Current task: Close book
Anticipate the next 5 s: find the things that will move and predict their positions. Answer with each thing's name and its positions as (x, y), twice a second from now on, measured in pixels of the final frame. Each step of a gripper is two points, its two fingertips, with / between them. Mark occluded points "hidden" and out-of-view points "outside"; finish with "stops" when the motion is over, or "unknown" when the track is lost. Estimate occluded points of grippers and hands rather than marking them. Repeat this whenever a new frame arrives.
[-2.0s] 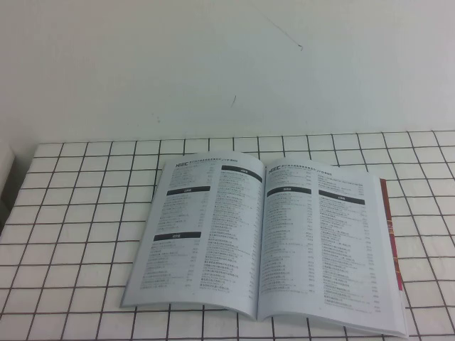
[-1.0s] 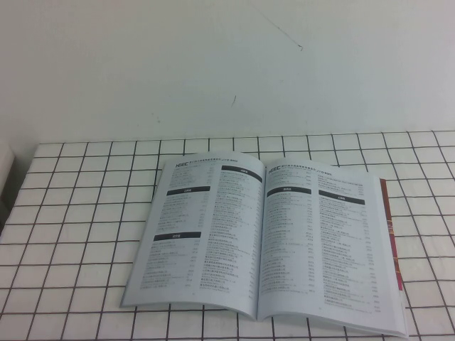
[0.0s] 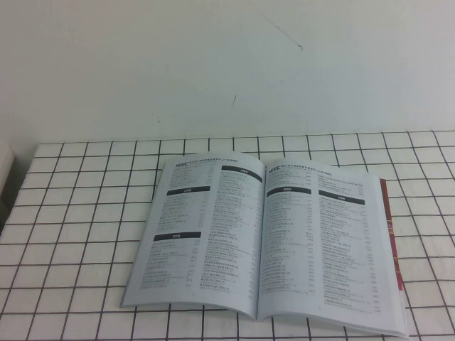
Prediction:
white catalogue book: (263, 240) (263, 240) (263, 240) (263, 240) (263, 240) (263, 240) (263, 240) (262, 239) (274, 235) (304, 224) (313, 232)
left gripper: outside outside (7, 278)/(16, 291) (50, 253)/(56, 265) (103, 222)/(106, 232) (145, 212)/(146, 221) (163, 225)/(162, 234) (164, 227)/(161, 234) (178, 217)/(176, 225) (225, 191)/(225, 201) (174, 184)/(173, 194)

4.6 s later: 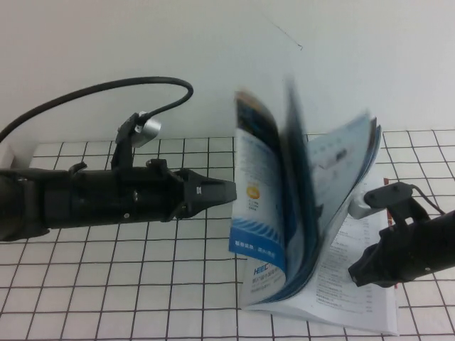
white catalogue book: (310, 222) (314, 235) (316, 243) stops
left gripper: (235, 186)/(235, 196) (159, 183)/(158, 194) (80, 189)/(79, 199) (12, 212)/(16, 220) (21, 239)/(31, 245) (55, 271)/(64, 277) outside outside outside outside outside

